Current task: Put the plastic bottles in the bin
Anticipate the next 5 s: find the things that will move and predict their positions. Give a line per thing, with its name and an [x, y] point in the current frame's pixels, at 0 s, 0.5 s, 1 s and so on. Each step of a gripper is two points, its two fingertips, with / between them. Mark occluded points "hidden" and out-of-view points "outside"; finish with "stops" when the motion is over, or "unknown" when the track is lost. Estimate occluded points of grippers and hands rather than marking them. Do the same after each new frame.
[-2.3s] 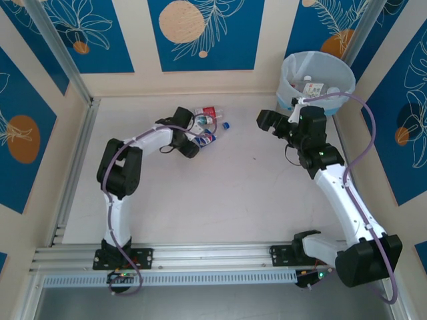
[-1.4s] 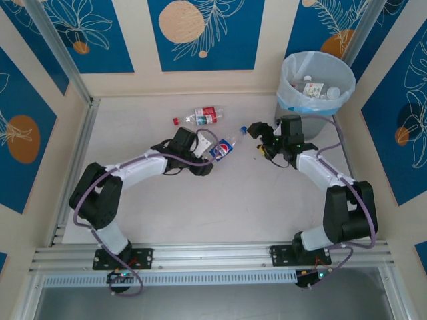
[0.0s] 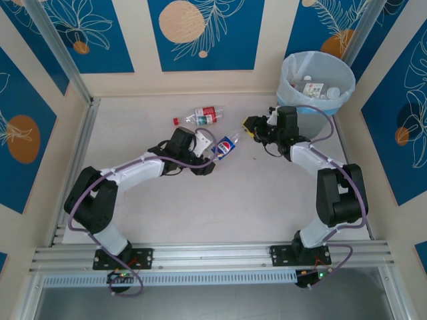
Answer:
Pepsi bottle with blue cap: [226, 145] [227, 143] [228, 139] [234, 133] [246, 122] [281, 78] [309, 57] [327, 53] [313, 74] [303, 83] [303, 84]
robot's left gripper: [205, 159]/[213, 166] [204, 156]/[214, 164] [200, 147]/[217, 159] [192, 144]/[210, 155] [171, 149]/[192, 151] [172, 143]/[191, 145] [162, 146]/[183, 146] [161, 147]/[182, 147] [159, 150]/[181, 148] [156, 133]/[178, 128] [165, 120]/[185, 118]
robot's right gripper: [243, 123]/[246, 128] [245, 120]/[248, 124] [250, 113]/[253, 116] [253, 112]/[256, 116] [275, 103]/[277, 106] [314, 67]/[316, 72] [351, 44]/[354, 49] [350, 46]/[354, 51] [329, 54]/[339, 62] [314, 49]/[339, 60] [300, 73]/[322, 84]

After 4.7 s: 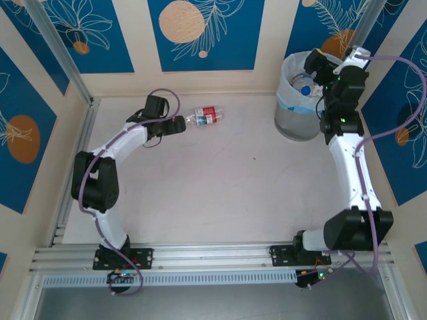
clear bottle with red label and cap: [199, 117] [199, 117] [199, 117] [199, 115] [200, 114] [202, 114] [204, 114] [204, 112] [214, 112] [231, 113] [236, 113]
robot's left gripper: [159, 130]/[180, 126] [170, 116]/[189, 117] [176, 110]/[193, 111] [179, 127]/[195, 127] [186, 121]/[202, 129] [184, 129]/[195, 134] [187, 129]/[194, 133] [186, 137]/[190, 139] [209, 139]/[213, 142] [218, 140]/[221, 143] [220, 142]/[223, 145]
robot's right gripper: [318, 52]/[344, 64] [288, 85]/[309, 95] [282, 91]/[303, 100] [247, 108]/[265, 113] [246, 106]/[265, 112] [249, 106]/[269, 111] [250, 109]/[270, 114] [250, 114]/[269, 120] [241, 112]/[253, 123] [237, 105]/[245, 112] [231, 104]/[235, 106]

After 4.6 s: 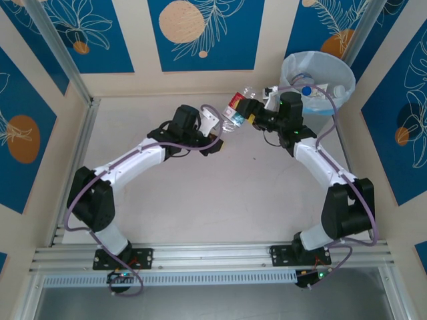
clear bottle with red label and cap: [235, 113] [236, 113] [246, 107] [289, 78] [318, 60] [316, 61] [309, 55] stops
robot's left gripper: [219, 141]/[223, 144] [220, 142]/[224, 145] [220, 135]/[234, 146] [204, 127]/[223, 139] [167, 126]/[191, 131] [124, 140]/[149, 138] [123, 150]/[146, 150] [127, 159]/[149, 160] [128, 154]/[150, 155] stops
robot's right gripper: [234, 106]/[242, 113] [231, 103]/[235, 106] [236, 101]/[240, 103] [287, 74]/[290, 77] [326, 50]/[329, 55] [321, 41]/[331, 51] [332, 45]/[355, 62] [287, 120]/[310, 126] [272, 132]/[292, 133] [269, 135]/[291, 135] [269, 151]/[290, 151]

